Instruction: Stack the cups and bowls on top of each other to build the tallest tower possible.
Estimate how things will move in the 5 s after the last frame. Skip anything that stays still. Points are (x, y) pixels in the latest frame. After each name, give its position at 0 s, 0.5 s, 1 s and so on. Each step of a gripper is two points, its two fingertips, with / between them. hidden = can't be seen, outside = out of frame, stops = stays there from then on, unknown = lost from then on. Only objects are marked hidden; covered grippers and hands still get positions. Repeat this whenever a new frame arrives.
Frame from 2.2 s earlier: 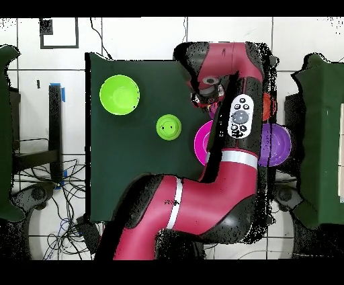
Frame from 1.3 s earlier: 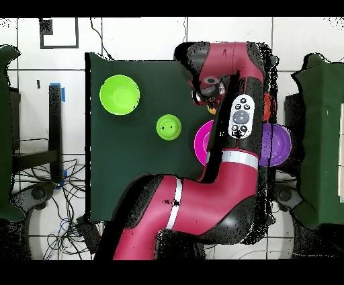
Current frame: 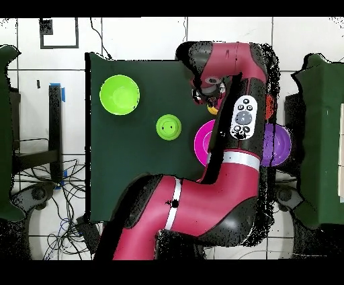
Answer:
gripper: (214, 105)/(214, 105) (209, 107)/(216, 105) (210, 108)/(221, 105) (211, 108)/(222, 105) (211, 107)/(222, 104) (210, 103)/(222, 100) (204, 103)/(217, 101) (184, 83)/(197, 84) (177, 76)/(189, 80) (173, 80)/(184, 83) (157, 81)/(168, 84)

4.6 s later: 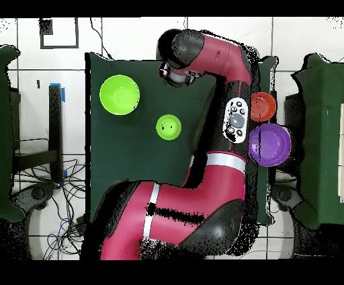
large green bowl: (119, 95) (119, 95) (119, 95) (119, 95) (119, 95) (120, 95) (131, 96) (140, 96) (156, 91) (163, 89) (167, 88)
gripper: (172, 80)/(183, 83) (156, 81)/(166, 84) (143, 84)/(153, 88) (141, 84)/(151, 88) (137, 80)/(147, 84) (125, 90)/(134, 94) (136, 92)/(145, 94) (148, 91)/(154, 93) (168, 85)/(169, 85) (168, 80)/(177, 84) (167, 72)/(177, 76)

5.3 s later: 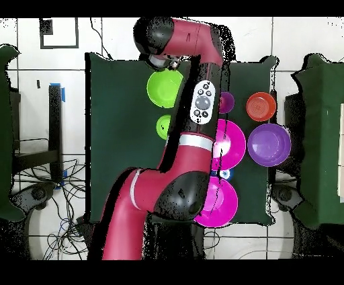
large green bowl: (167, 88) (167, 88) (167, 88) (167, 88) (167, 88) (167, 87) (165, 88) (162, 90) (162, 90) (162, 90) (159, 90)
gripper: (163, 63)/(173, 67) (177, 61)/(186, 66) (193, 71)/(203, 75) (186, 75)/(196, 80) (186, 78)/(196, 82) (188, 81)/(197, 85) (186, 81)/(195, 84) (182, 81)/(191, 85) (178, 77)/(188, 81) (174, 80)/(184, 84) (171, 87)/(176, 89)

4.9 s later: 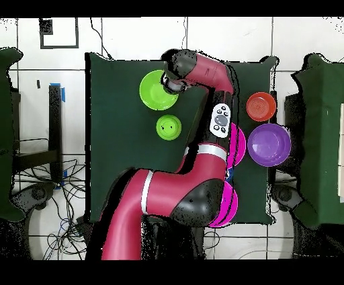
large green bowl: (159, 90) (155, 85) (155, 74) (160, 60) (173, 55) (198, 60) (210, 66) (201, 64) (206, 71) (216, 78) (215, 83)
gripper: (171, 87)/(176, 89) (170, 82)/(171, 82) (172, 78)/(172, 78) (179, 63)/(179, 63) (193, 61)/(193, 61) (219, 70)/(219, 70) (228, 70)/(228, 70) (217, 64)/(217, 64) (218, 68)/(218, 68) (231, 74)/(231, 74) (228, 78)/(228, 78)

